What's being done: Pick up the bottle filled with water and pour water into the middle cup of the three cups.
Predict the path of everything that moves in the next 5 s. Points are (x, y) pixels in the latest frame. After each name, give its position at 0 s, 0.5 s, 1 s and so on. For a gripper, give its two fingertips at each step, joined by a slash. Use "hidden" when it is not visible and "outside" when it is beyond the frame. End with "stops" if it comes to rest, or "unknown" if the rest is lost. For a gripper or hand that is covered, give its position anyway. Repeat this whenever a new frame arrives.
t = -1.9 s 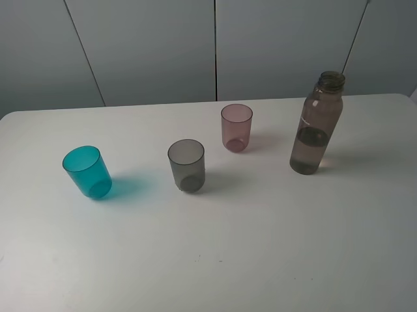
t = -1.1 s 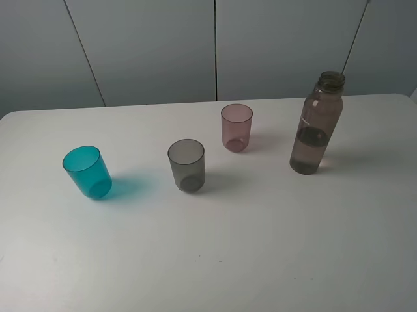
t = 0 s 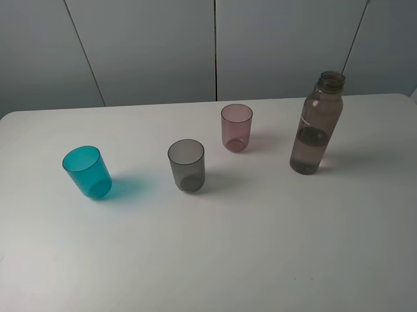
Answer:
black robot gripper: outside outside outside outside outside (367, 140)/(369, 136) (340, 154)/(343, 150) (314, 160)/(317, 156) (299, 152)/(305, 147) (296, 144)/(312, 139) (291, 135)/(320, 127)

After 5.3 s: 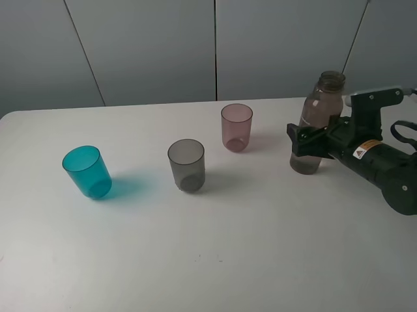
translucent brown bottle: (317, 123) (317, 123) (315, 123) (312, 123) (320, 93) (315, 50) (266, 27) (207, 37) (188, 44) (186, 52) (184, 62)
black robot gripper: (288, 129)/(325, 119) (281, 129)/(322, 118) (283, 127)/(319, 118) (286, 127)/(315, 120) (290, 99)/(319, 91) (284, 61)/(310, 54) (238, 44)/(260, 33) (182, 55)/(198, 40) (168, 64)/(180, 44) (173, 75)/(178, 49) (175, 86)/(176, 55)

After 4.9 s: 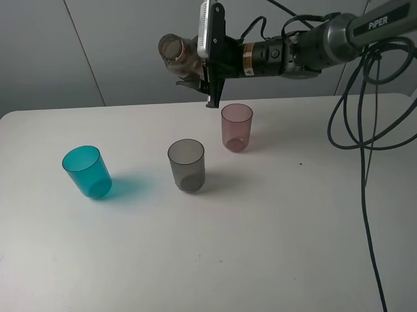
translucent brown bottle: (185, 58) (182, 73) (179, 88) (179, 92) (180, 97) (183, 101) (186, 103) stops
black robot gripper: (176, 83)/(177, 52) (173, 97)/(174, 63) (171, 110)/(171, 75) (173, 111)/(167, 76) (176, 114)/(166, 81) (181, 117)/(169, 85) (187, 116)/(169, 86) (193, 112)/(168, 88) (197, 107)/(167, 89) (200, 102)/(167, 90) (201, 99)/(166, 89)

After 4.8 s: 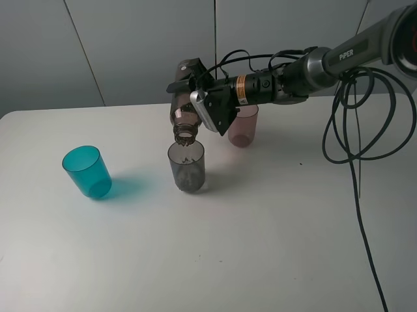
translucent brown bottle: (187, 101) (187, 100) (187, 97) (186, 91) (184, 88) (183, 87) (185, 84) (227, 49) (270, 13) (291, 35) (309, 67)
black robot gripper: (201, 99)/(166, 90) (201, 97)/(166, 88) (200, 93)/(165, 85) (200, 87)/(164, 80) (194, 89)/(164, 75) (187, 95)/(164, 71) (182, 97)/(169, 65) (213, 55)/(217, 35) (245, 13)/(265, 5) (265, 36)/(289, 30) (284, 71)/(308, 65)

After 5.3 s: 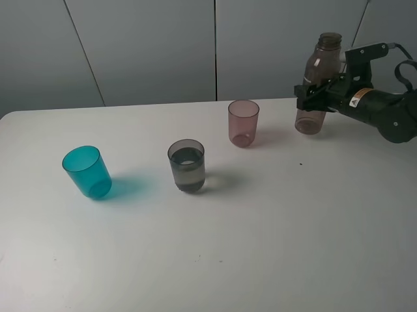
translucent brown bottle: (319, 84) (318, 88) (318, 91) (317, 95) (318, 97) stops
black robot gripper: (295, 91)/(319, 84) (293, 95)/(320, 87) (291, 98)/(321, 89) (289, 102)/(322, 91) (297, 117)/(317, 109) (304, 133)/(312, 129) (359, 94)/(362, 90) outside outside outside outside

